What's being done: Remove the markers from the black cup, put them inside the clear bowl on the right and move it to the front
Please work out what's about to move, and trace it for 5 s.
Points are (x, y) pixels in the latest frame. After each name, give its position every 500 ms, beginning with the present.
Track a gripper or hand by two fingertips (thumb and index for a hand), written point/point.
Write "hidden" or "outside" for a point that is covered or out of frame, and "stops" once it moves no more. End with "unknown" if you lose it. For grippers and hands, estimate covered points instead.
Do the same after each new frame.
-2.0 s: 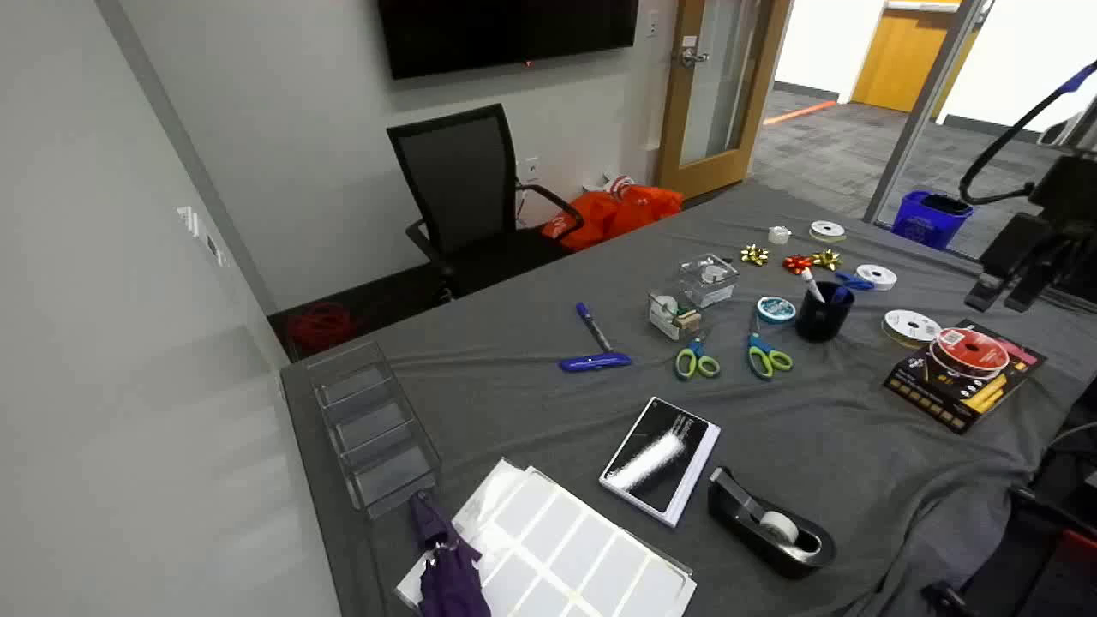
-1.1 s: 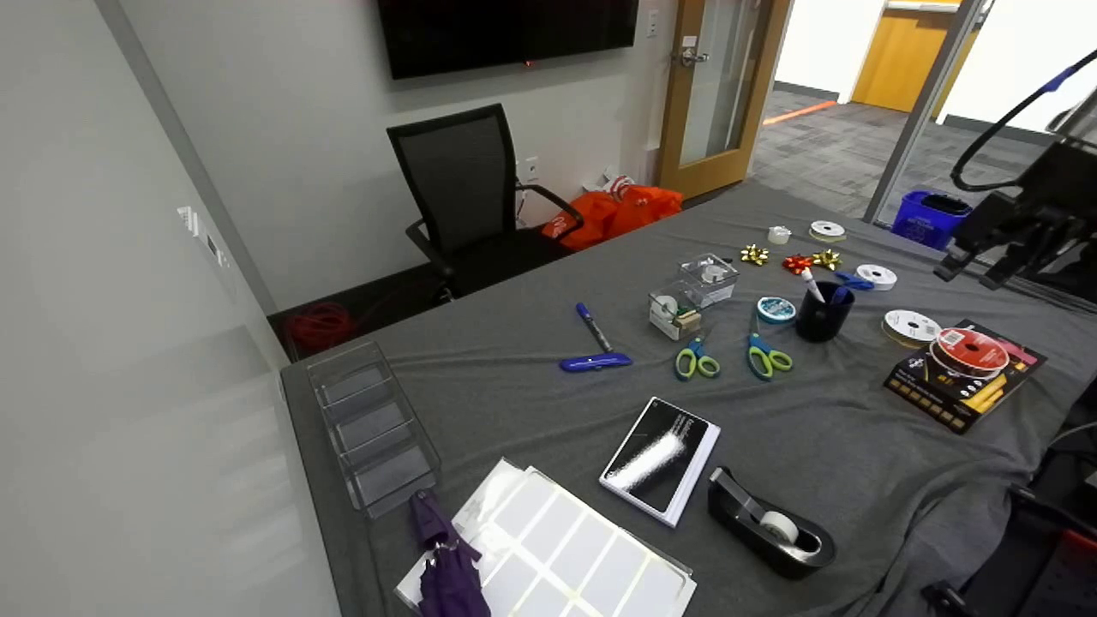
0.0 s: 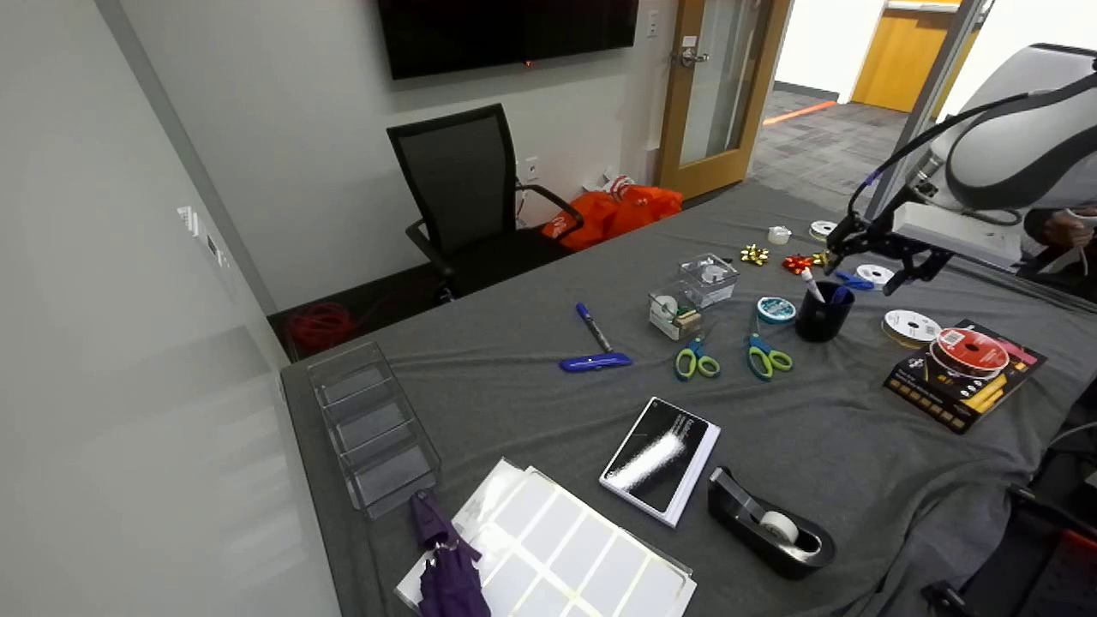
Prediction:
blue-capped marker: (830, 310) (830, 310) (830, 310) (830, 310) (830, 310) (830, 310) (830, 309) (836, 294) (843, 277) (822, 246) (769, 235)
human hand: (1073, 216)/(1054, 226) (1075, 224)/(1059, 239) (1072, 242)/(1056, 256) (1072, 249)/(1055, 261) (1070, 250)/(1051, 264) (1071, 250)/(1052, 264) (1079, 234)/(1063, 247) (1076, 205)/(1061, 217) (1072, 174)/(1057, 185) (1031, 172)/(1016, 190) (979, 192)/(959, 207)
gripper: (884, 288)/(831, 271) (872, 282)/(823, 256) (873, 294)/(828, 266) (872, 305)/(828, 278) (866, 310)/(822, 284) (850, 309)/(826, 295) (841, 304)/(832, 299) (849, 299)/(839, 294) (852, 280)/(842, 274) (830, 242)/(820, 236) (772, 236)/(765, 229)

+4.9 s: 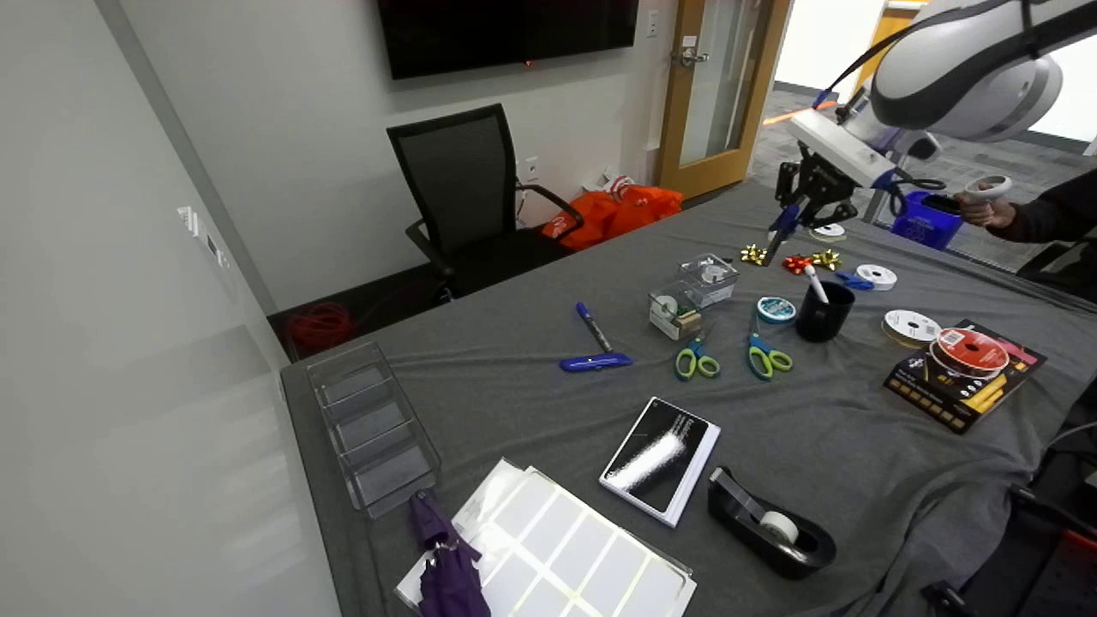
blue-capped marker: (780, 235) (740, 235) (725, 248) (718, 259) (716, 269) (713, 279) stops
human hand: (984, 189)/(963, 204) (966, 201)/(947, 214) (957, 220)/(941, 233) (962, 226)/(947, 240) (976, 222)/(960, 237) (990, 218)/(973, 233) (1022, 209)/(1005, 223) (1056, 199)/(1039, 213) (1071, 187)/(1056, 201) (1082, 174)/(1070, 190) (1092, 161)/(1083, 178)
gripper: (788, 236)/(779, 229) (744, 231)/(738, 225) (725, 242)/(721, 235) (720, 258)/(715, 251) (717, 259)/(710, 248) (721, 258)/(704, 231) (741, 255)/(714, 227) (791, 255)/(760, 226) (828, 258)/(793, 230) (827, 263)/(795, 234) (837, 274)/(815, 247)

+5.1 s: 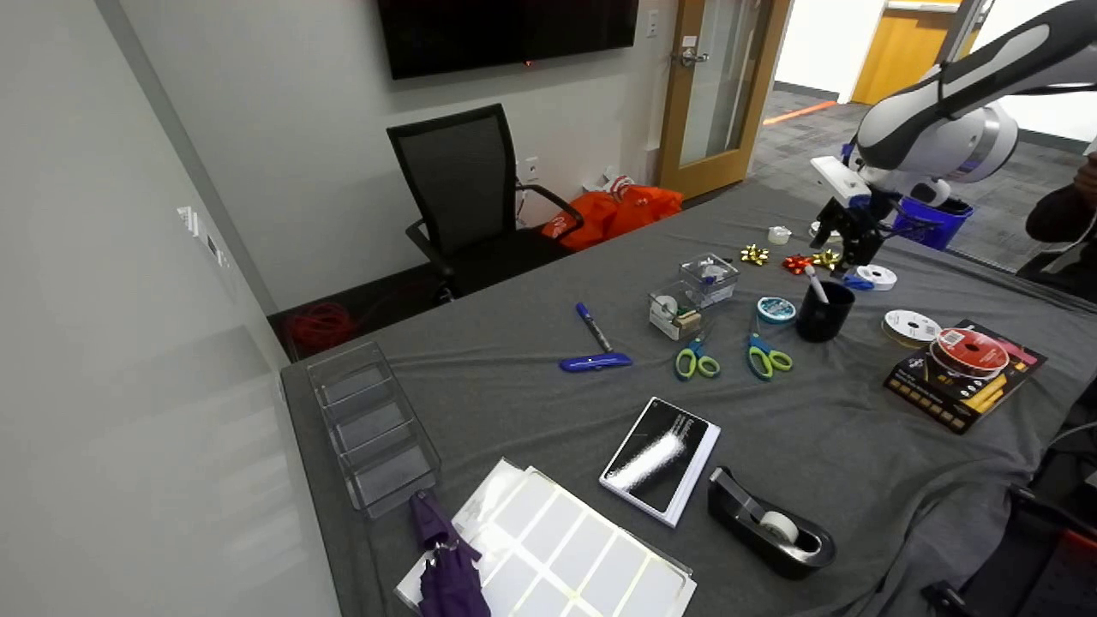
white marker: (821, 293) (821, 293) (821, 293) (821, 293) (821, 294) (821, 294) (820, 283) (798, 248) (751, 227) (723, 237) (717, 257)
human hand: (1094, 159)/(1085, 177) (1091, 174)/(1080, 187) (1090, 183)/(1078, 193) (1091, 183)/(1080, 194) (1092, 180)/(1082, 192) (1093, 167)/(1085, 179) (1091, 134)/(1079, 152) (1069, 126)/(1051, 149) (1036, 158)/(1022, 180) (1021, 182)/(1008, 203) (1017, 197)/(1006, 216)
gripper: (837, 275)/(817, 247) (829, 270)/(822, 246) (812, 281)/(812, 260) (804, 286)/(806, 269) (804, 282)/(804, 277) (804, 280)/(804, 276) (801, 263)/(801, 259) (785, 224)/(786, 221) (744, 197)/(746, 195) (718, 210)/(721, 208) (712, 233)/(714, 229)

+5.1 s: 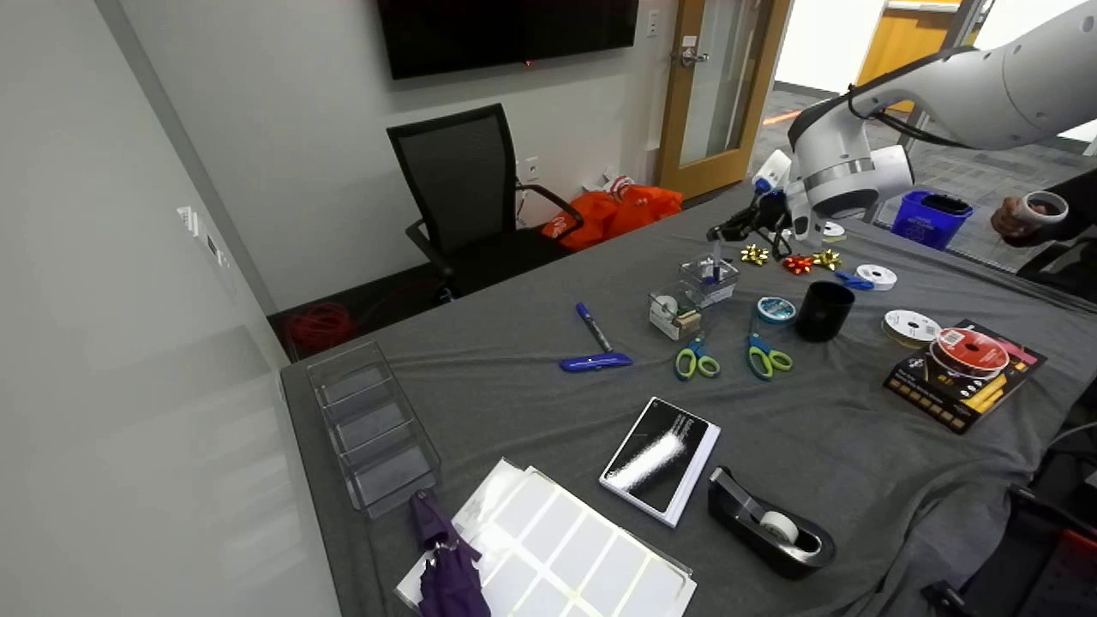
human hand: (1016, 201)/(1006, 219) (1010, 198)/(1006, 220) (1039, 183)/(1031, 205) (1068, 164)/(1058, 187) (1067, 163)/(1058, 184) (1061, 169)/(1055, 188) (1049, 189)/(1047, 207) (1044, 195)/(1044, 214) (1026, 194)/(1027, 212) (992, 197)/(1000, 212) (984, 195)/(991, 212)
gripper: (712, 240)/(715, 237) (712, 252)/(715, 248) (713, 262)/(723, 248) (729, 263)/(739, 242) (759, 260)/(763, 239) (781, 264)/(780, 242) (788, 271)/(786, 249) (784, 288)/(783, 268) (779, 292)/(779, 271) (757, 282)/(764, 263) (735, 272)/(754, 259)

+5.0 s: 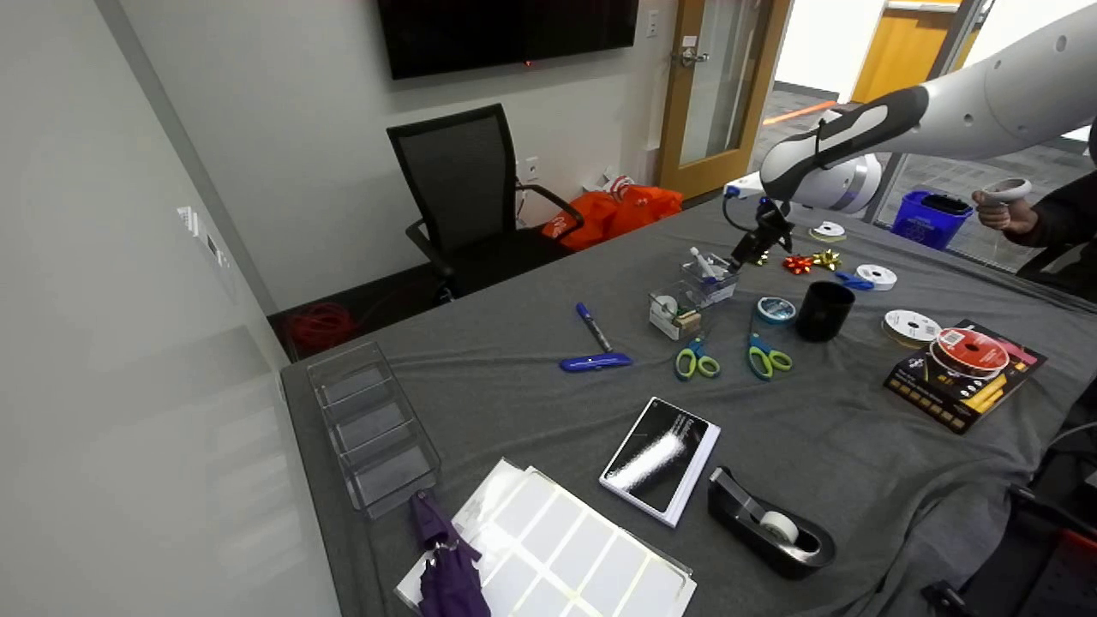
blue-capped marker: (713, 283) (713, 283) (713, 283) (714, 282) (715, 277) (728, 273) (746, 274) (799, 314) (850, 370) (862, 391) (866, 398)
white marker: (708, 269) (708, 269) (708, 269) (709, 268) (710, 265) (722, 262) (737, 264) (778, 304) (819, 362) (831, 378) (835, 384)
clear square plastic bowl: (708, 279) (708, 279) (708, 280) (710, 280) (711, 276) (722, 274) (738, 278) (784, 319) (826, 372) (833, 390) (835, 396)
gripper: (735, 272)/(754, 259) (728, 272)/(752, 260) (727, 277)/(745, 268) (731, 274)/(735, 272) (729, 268)/(730, 268) (730, 258)/(731, 257) (757, 264)/(757, 264) (794, 301)/(794, 300) (829, 350)/(828, 349) (845, 368)/(842, 363) (852, 373)/(840, 351)

